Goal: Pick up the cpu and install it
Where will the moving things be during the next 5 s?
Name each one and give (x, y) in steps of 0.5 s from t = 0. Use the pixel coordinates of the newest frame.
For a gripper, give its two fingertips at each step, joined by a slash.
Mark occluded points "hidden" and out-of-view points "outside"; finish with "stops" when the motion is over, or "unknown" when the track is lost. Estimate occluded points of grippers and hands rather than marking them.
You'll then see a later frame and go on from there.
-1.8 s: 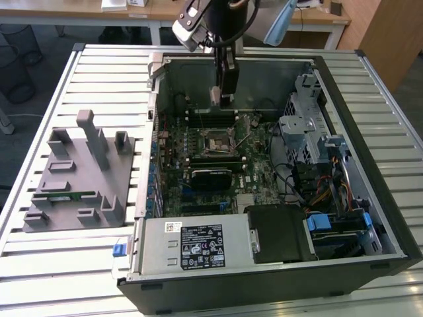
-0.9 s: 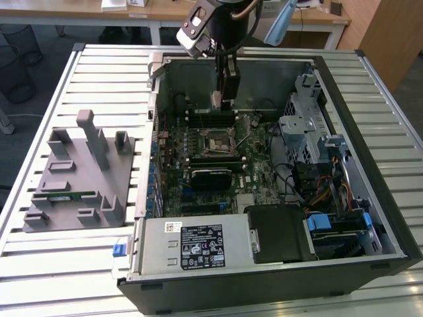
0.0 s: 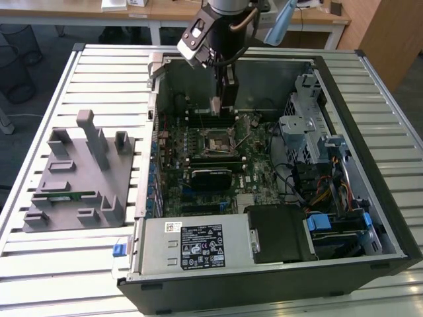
square silver CPU: (221, 106) (221, 108) (221, 111) (221, 114) (221, 116) (221, 119) (221, 122) (221, 124) (220, 127) (220, 130) (220, 131)
black two-finger gripper: (224, 117)/(223, 97) (224, 119)/(223, 100) (224, 122)/(223, 102) (224, 125)/(223, 105) (224, 127)/(223, 108) (224, 130)/(222, 111) (223, 132)/(222, 114) (223, 135)/(222, 116) (223, 137)/(222, 119) (223, 140)/(221, 122) (223, 141)/(221, 123)

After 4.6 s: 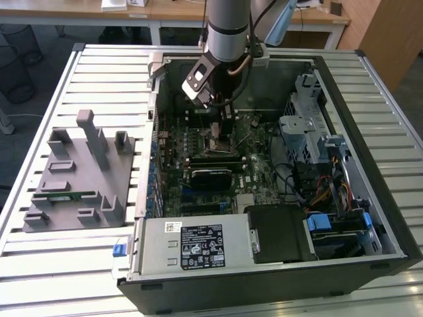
square silver CPU: (220, 130) (220, 132) (219, 133) (219, 135) (219, 136) (219, 137) stops
black two-finger gripper: (223, 140)/(221, 122) (223, 142)/(221, 124) (222, 143)/(221, 125) (222, 144)/(221, 127) (222, 146)/(221, 128) (222, 147)/(221, 129) (222, 148)/(221, 130) stops

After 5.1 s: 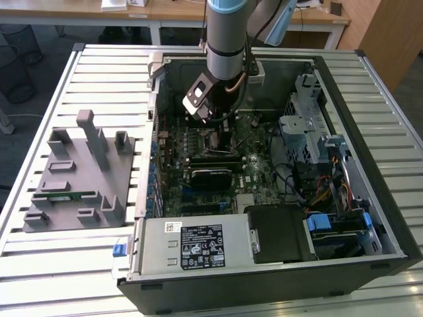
black two-finger gripper: (221, 149)/(220, 133) (221, 149)/(220, 133) (221, 150)/(220, 133) (221, 150)/(220, 133) (221, 150)/(220, 133) (221, 151)/(220, 133) (221, 149)/(220, 132) (221, 146)/(220, 132) (221, 144)/(220, 132) (221, 141)/(220, 131) (221, 138)/(221, 131)

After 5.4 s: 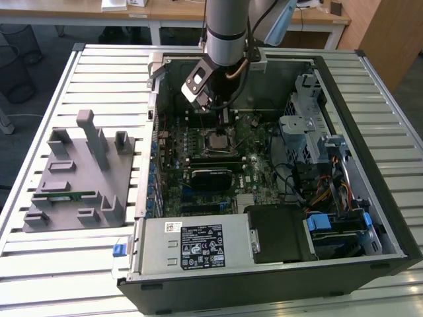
black two-finger gripper: (221, 135)/(221, 131) (221, 134)/(221, 130) (221, 132)/(221, 129) (221, 131)/(221, 128) (221, 129)/(221, 126) (221, 127)/(221, 123) (221, 125)/(221, 121) (221, 122)/(221, 118) (222, 119)/(222, 116) (225, 120)/(225, 117) (228, 121)/(228, 117)

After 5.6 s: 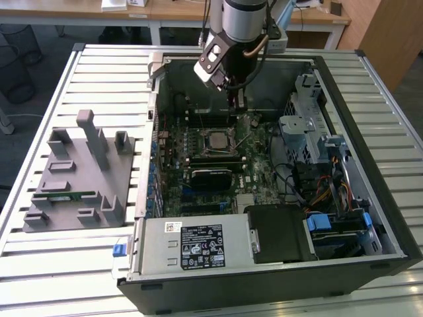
black two-finger gripper: (232, 122)/(232, 118) (236, 122)/(236, 119) (238, 122)/(238, 119) (241, 123)/(241, 120) (243, 123)/(243, 120) (246, 124)/(246, 120) (249, 124)/(249, 120) (251, 124)/(251, 120) (254, 124)/(254, 120) (256, 124)/(256, 120) (258, 125)/(258, 121)

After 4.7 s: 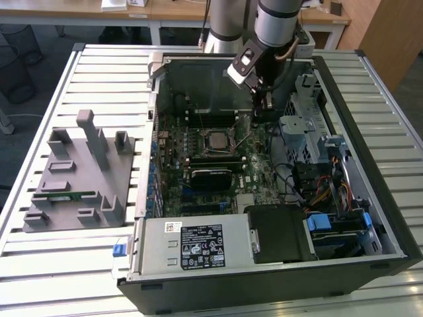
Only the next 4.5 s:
black two-finger gripper: (257, 124)/(257, 120) (258, 125)/(258, 122) (257, 128)/(257, 124) (255, 129)/(255, 126) (252, 130)/(252, 127) (250, 130)/(250, 127) (248, 131)/(248, 128) (245, 131)/(245, 128) (243, 132)/(243, 128) (241, 132)/(241, 129)

